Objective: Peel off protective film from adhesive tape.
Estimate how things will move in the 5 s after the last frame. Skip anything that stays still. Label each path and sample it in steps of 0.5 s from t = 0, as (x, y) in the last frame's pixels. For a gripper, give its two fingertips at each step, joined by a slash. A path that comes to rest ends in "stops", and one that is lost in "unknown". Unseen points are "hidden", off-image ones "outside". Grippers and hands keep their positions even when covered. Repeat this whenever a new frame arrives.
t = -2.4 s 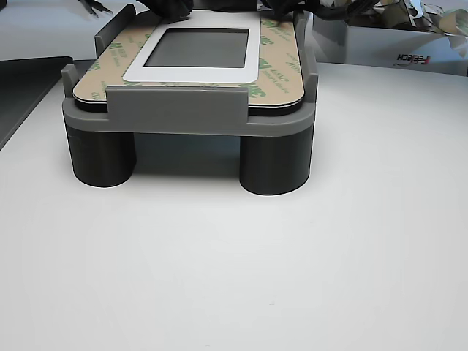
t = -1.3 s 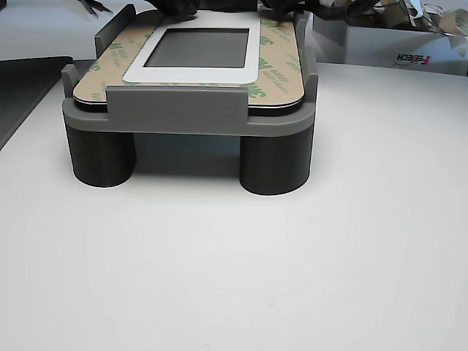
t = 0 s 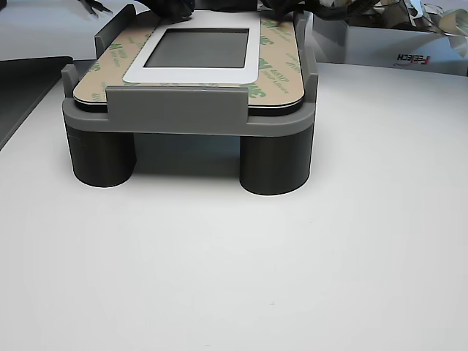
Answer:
left gripper: (176, 21)/(191, 18) (172, 22)/(187, 18) (168, 22)/(182, 18) (164, 22)/(179, 17) (161, 21)/(175, 17) (158, 21)/(173, 17) (159, 22)/(174, 17) (160, 22)/(175, 18) stops

